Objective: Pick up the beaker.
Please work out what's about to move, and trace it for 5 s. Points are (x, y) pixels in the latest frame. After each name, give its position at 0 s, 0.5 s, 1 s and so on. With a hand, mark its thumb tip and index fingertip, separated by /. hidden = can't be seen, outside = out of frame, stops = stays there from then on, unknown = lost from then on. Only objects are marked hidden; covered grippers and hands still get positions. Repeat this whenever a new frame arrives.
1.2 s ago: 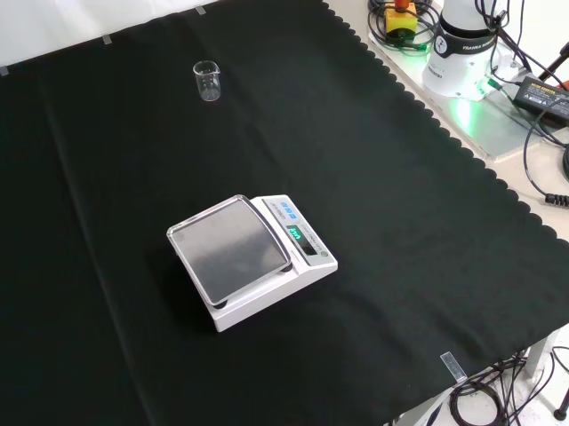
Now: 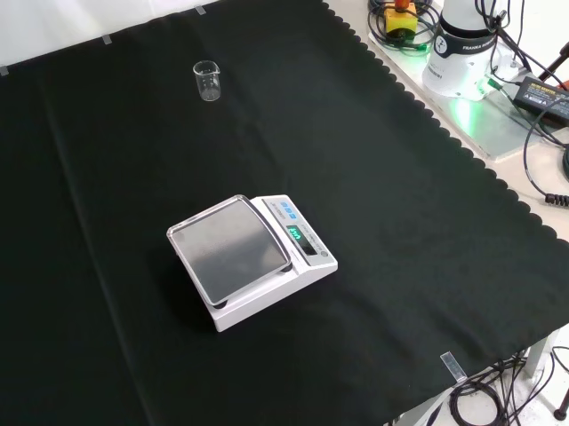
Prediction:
white and black robot hand: outside outside outside (170, 18)/(236, 39) (162, 31)/(221, 51) (156, 37)/(208, 57) (158, 40)/(203, 62) (163, 47)/(204, 70) (167, 57)/(206, 79) (172, 66)/(209, 87) (176, 74)/(214, 91)

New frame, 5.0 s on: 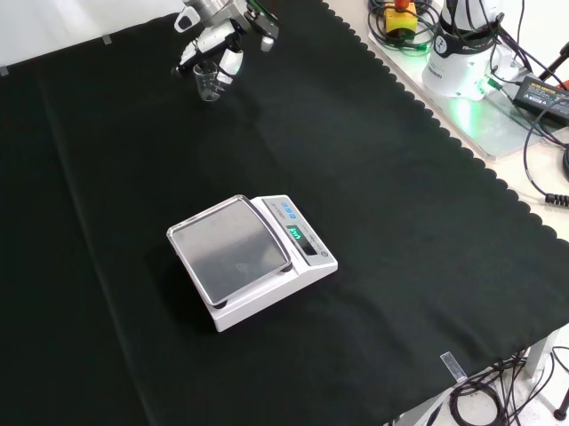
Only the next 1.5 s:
white and black robot hand: (176, 74)/(214, 91) (181, 72)/(216, 89) (186, 70)/(218, 86) (190, 69)/(220, 83)

